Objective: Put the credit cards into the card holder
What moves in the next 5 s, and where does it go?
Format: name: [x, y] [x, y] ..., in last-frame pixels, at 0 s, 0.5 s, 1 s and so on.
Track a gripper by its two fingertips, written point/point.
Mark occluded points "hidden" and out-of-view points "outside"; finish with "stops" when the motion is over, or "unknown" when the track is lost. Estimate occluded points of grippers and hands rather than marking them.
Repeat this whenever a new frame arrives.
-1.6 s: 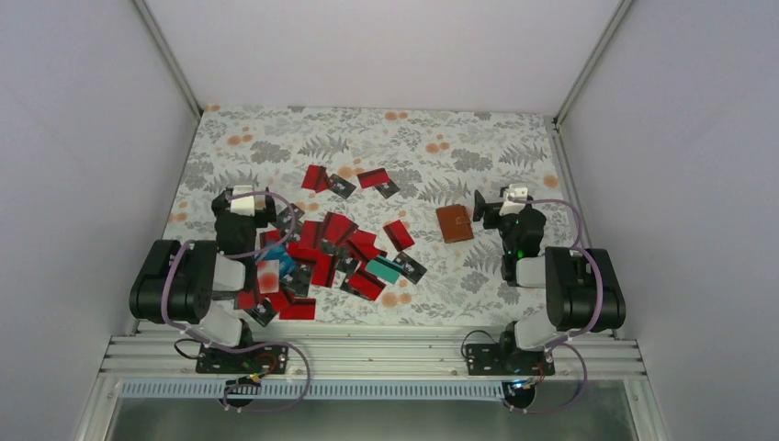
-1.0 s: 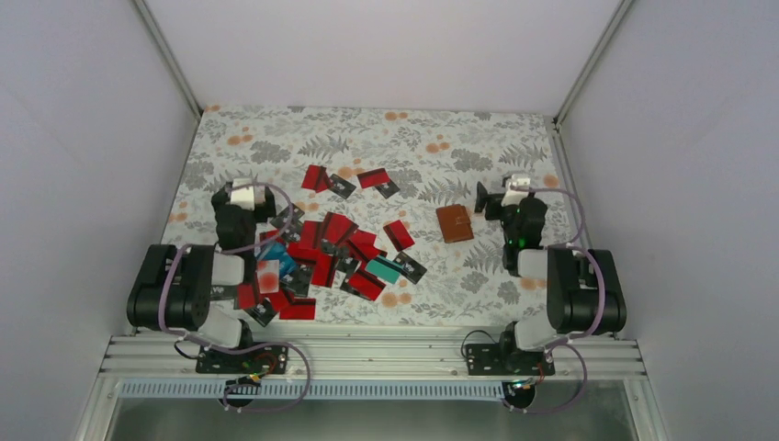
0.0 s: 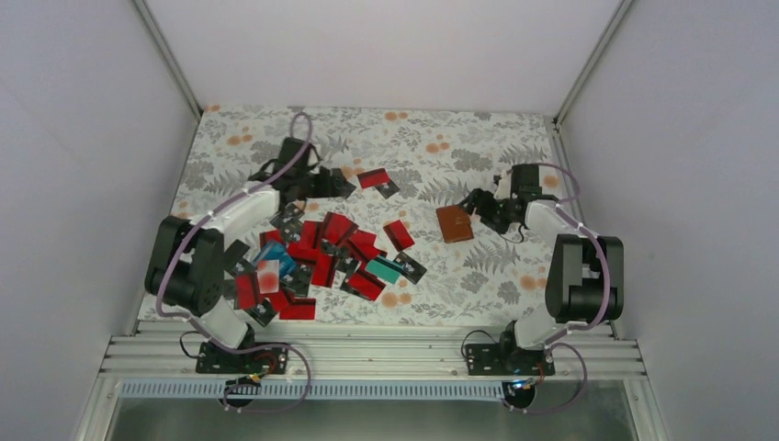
brown leather card holder: [454, 223] [451, 222] [447, 221] [445, 220] [439, 201] [426, 180] [410, 168] [397, 162] [390, 155] [388, 147] [404, 166]
robot's left gripper: [316, 184]/[345, 181] [398, 214]/[418, 215] [426, 223]/[437, 223] [432, 226]/[438, 226] [417, 214]/[432, 216] [380, 161]/[398, 159] [378, 160]/[408, 151] [385, 162]/[407, 152] [388, 159]/[391, 157] [380, 144]/[383, 145] [391, 158]/[391, 160]
robot's right gripper: [460, 204]/[483, 218] [456, 221]/[474, 233] [453, 224]/[463, 231] [449, 229]/[453, 232] [449, 215]/[452, 217] [431, 181]/[435, 181] [418, 179]/[423, 176] [407, 176]/[411, 173] [391, 191]/[410, 174] [406, 173]/[432, 155] [417, 190]/[422, 177]

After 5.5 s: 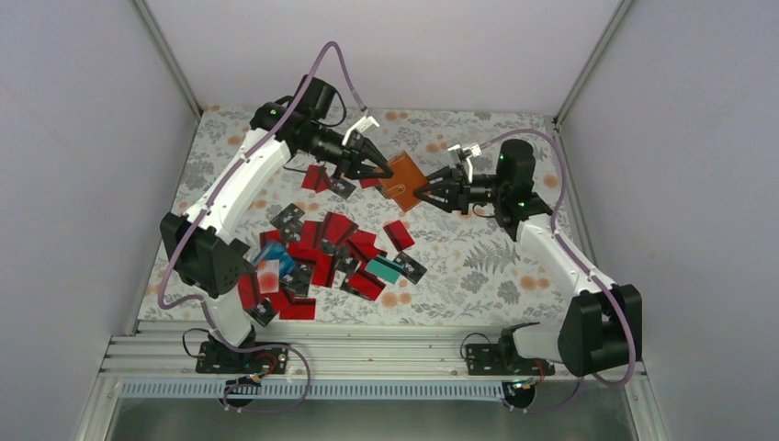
brown leather card holder: [403, 182] [402, 179] [411, 159] [424, 142] [426, 142] [426, 141] [428, 140] [431, 143] [434, 135] [429, 136] [426, 138]
robot's left gripper: [392, 172]/[391, 174] [393, 164]/[392, 180] [370, 131]/[395, 145] [380, 133]/[414, 140] [391, 132]/[425, 138] [393, 135]/[424, 140] [395, 137]/[426, 142] [393, 138]/[423, 143] [335, 162]/[365, 164] [373, 141]/[398, 145] [399, 140]/[417, 143]
robot's right gripper: [415, 193]/[414, 185] [406, 196]/[406, 193] [413, 172]/[415, 170] [424, 151]/[428, 150] [424, 154]/[427, 153] [425, 150]/[429, 149] [427, 151]/[431, 151] [430, 153]/[434, 153] [434, 146]/[438, 146] [427, 147]/[431, 147] [426, 148]/[429, 148]

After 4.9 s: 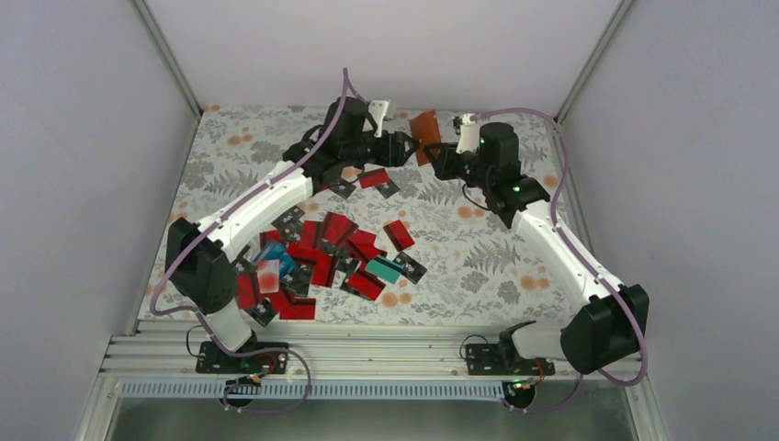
brown leather card holder: [426, 138] [426, 138] [426, 138] [422, 164] [418, 196] [414, 205] [416, 206] [417, 205] [419, 204] [415, 203] [411, 203]
robot's left gripper: [397, 142]/[417, 144] [401, 144]/[413, 145] [407, 144]/[408, 145] [406, 164]/[408, 164] [401, 195]/[403, 195] [400, 197]/[401, 197] [404, 194]/[405, 194] [405, 194]/[406, 194] [405, 193]/[406, 193] [400, 191]/[402, 191] [387, 198]/[388, 198]
robot's right gripper: [426, 148]/[429, 148] [426, 148]/[429, 147] [425, 148]/[429, 148] [425, 172]/[428, 173] [417, 205]/[424, 207] [418, 214]/[441, 220] [407, 196]/[433, 200] [411, 199]/[434, 202] [414, 202]/[436, 205] [423, 202]/[446, 205] [432, 203]/[455, 207]

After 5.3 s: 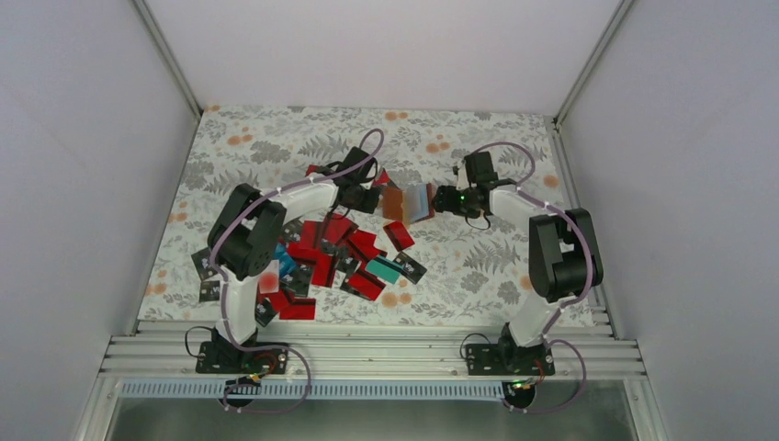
brown leather card holder: [408, 203] [389, 204] stops
red card with black stripe: [366, 284] [366, 284] [366, 284] [366, 284] [366, 284] [366, 285] [370, 296] [374, 307] [376, 311] stops
robot's left gripper: [370, 203]/[372, 203] [364, 197]/[373, 200] [365, 195]/[376, 199] [335, 211]/[354, 214] [313, 268]/[335, 268] [338, 276]/[357, 277] [358, 278]/[375, 280] [368, 291]/[383, 295] [362, 290]/[377, 293] [365, 290]/[379, 296] [371, 294]/[384, 300]
robot's right gripper: [434, 202]/[456, 207] [432, 193]/[454, 197] [421, 193]/[441, 196] [385, 226]/[401, 221] [363, 269]/[374, 260] [375, 282]/[388, 276] [371, 293]/[382, 289] [381, 310]/[391, 306] [395, 323]/[409, 323] [395, 322]/[409, 330] [383, 321]/[395, 331]

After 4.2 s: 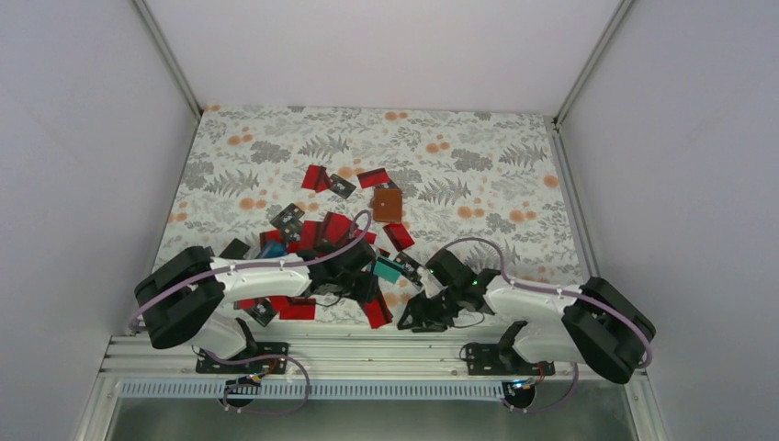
red card with black stripe: [376, 311] [377, 314] [377, 317] [376, 312] [380, 269] [396, 191] [405, 147] [400, 146] [395, 145] [397, 158] [387, 235]
black credit card: hidden hidden hidden hidden hidden hidden [401, 145] [397, 144] [393, 143] [385, 139] [373, 147]
robot's left gripper: [363, 288]/[378, 292] [368, 291]/[382, 297] [371, 297]/[383, 303] [367, 300]/[379, 304] [362, 255]/[378, 259] [332, 178]/[349, 178] [351, 137]/[362, 139] [367, 135]/[372, 141] [374, 139]/[374, 139] [369, 138]/[369, 138] [360, 143]/[360, 143]
robot's right gripper: [398, 327]/[412, 330] [390, 321]/[404, 330] [380, 321]/[392, 331] [382, 321]/[384, 323] [377, 288]/[379, 289] [410, 192]/[411, 192] [413, 156]/[413, 156] [408, 158]/[408, 158] [407, 160]/[407, 160] [409, 163]/[410, 163] [411, 210]/[417, 212]

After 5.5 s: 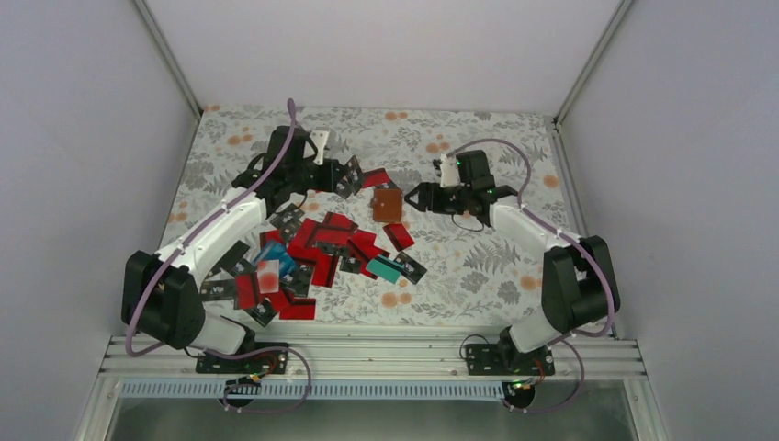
black credit card: [348, 177] [378, 197] [390, 205] [403, 200] [433, 208] [442, 212] [438, 212] [428, 210] [418, 206] [408, 201] [404, 204]
robot's left gripper: [345, 170]/[345, 170] [367, 188]/[368, 188] [377, 190]/[377, 191] [367, 181]/[384, 188] [366, 193]/[388, 199] [372, 196]/[374, 197] [378, 178]/[379, 178] [383, 180]/[384, 180] [394, 184]/[395, 184] [373, 192]/[374, 191] [349, 191]/[350, 190]
robot's right gripper: [406, 198]/[423, 201] [392, 194]/[403, 188] [388, 201]/[389, 198] [398, 196]/[399, 195] [435, 207]/[436, 207] [442, 207]/[443, 208] [439, 207]/[440, 208] [426, 207]/[427, 207] [417, 207]/[419, 208] [408, 198]/[409, 198] [400, 204]/[401, 204]

